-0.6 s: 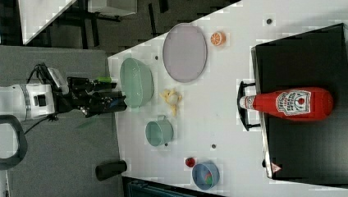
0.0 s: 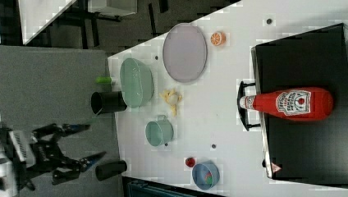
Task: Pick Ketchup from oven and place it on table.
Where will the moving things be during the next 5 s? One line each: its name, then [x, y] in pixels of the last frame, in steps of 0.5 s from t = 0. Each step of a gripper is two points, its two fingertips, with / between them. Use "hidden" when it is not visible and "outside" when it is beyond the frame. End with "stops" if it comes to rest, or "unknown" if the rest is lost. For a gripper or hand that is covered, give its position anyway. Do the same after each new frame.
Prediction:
red ketchup bottle: [291, 104] [291, 104] [291, 104] [292, 105] [293, 106] [291, 103] [287, 99] [267, 96] [203, 96] [138, 96] [145, 103]
black robot gripper: [91, 126]/[107, 152] [153, 108]/[167, 141] [210, 93]/[222, 132] [249, 90]/[258, 131] [288, 86]/[293, 129] [291, 83]/[295, 124] [286, 81]/[290, 117] [265, 80]/[270, 111] [202, 82]/[209, 107] [138, 85]/[149, 102] [145, 93]/[156, 108]

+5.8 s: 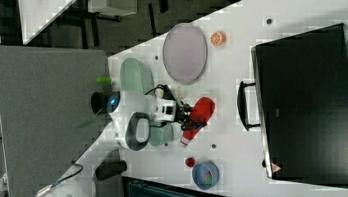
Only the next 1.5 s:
red ketchup bottle: [198, 119] [204, 119] [209, 119] [212, 119]
black robot gripper: [198, 110]/[207, 125] [166, 98]/[178, 115] [135, 86]/[148, 105] [117, 79]/[132, 100]

